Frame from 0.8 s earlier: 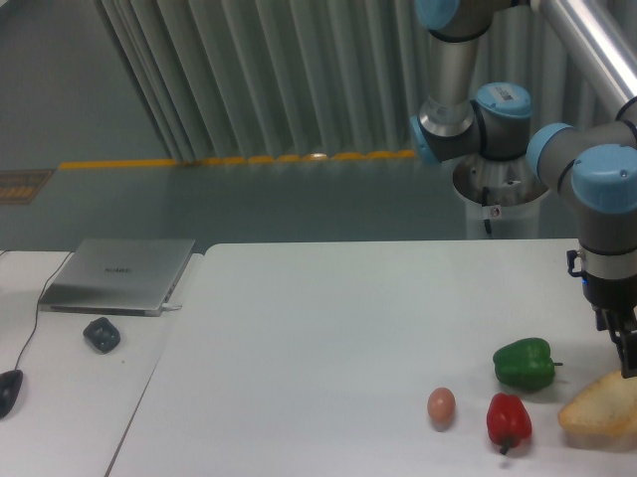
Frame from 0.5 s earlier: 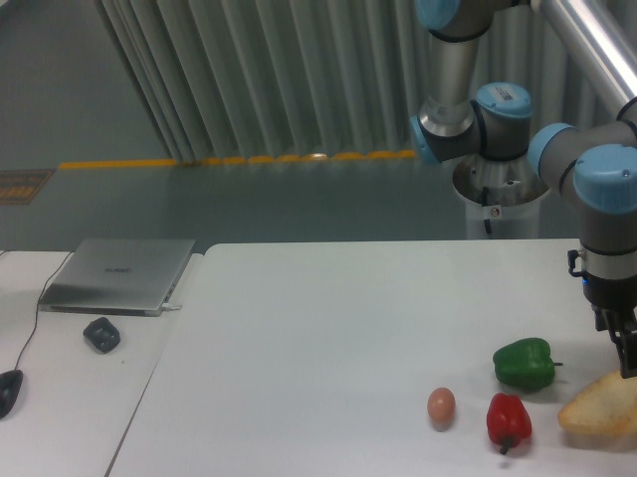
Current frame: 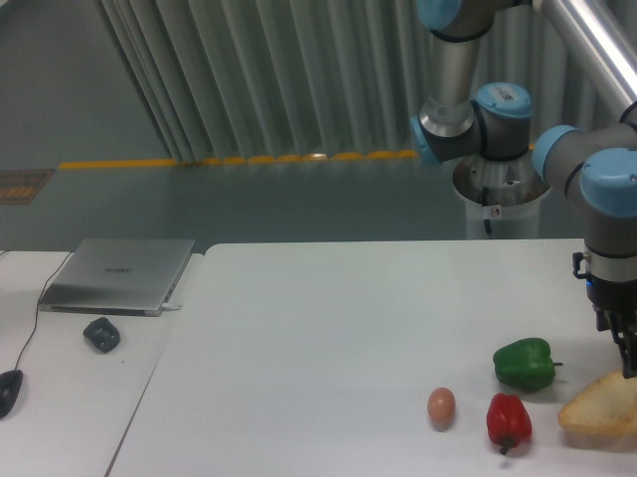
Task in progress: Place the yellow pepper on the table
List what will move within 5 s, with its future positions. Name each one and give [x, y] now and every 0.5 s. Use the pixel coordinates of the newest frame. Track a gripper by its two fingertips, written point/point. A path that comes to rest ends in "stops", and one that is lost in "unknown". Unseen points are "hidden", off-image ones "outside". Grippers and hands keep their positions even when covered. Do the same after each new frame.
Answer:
gripper: [633, 370]/[606, 327] outside/[620, 324] outside outside outside outside outside outside outside outside outside

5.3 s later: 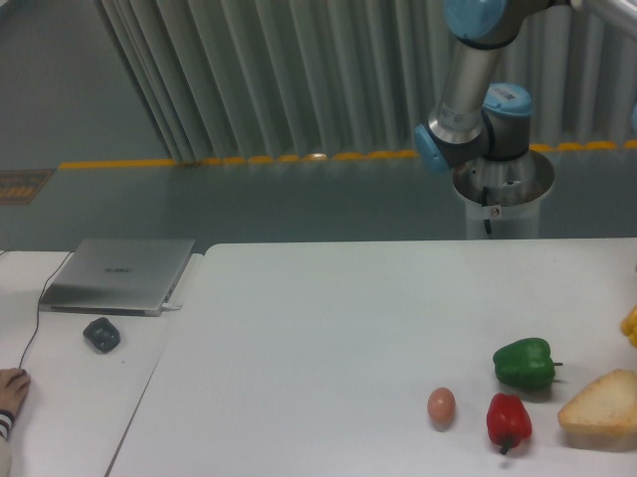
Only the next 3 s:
yellow bell pepper: [635, 326] [603, 324] [583, 334] [580, 337] [582, 346] stops
gripper: outside [618, 320]/[611, 311] [597, 333]/[589, 322] [599, 346]/[577, 313] [608, 353]/[576, 310] [628, 350]/[591, 307] outside/[606, 305]

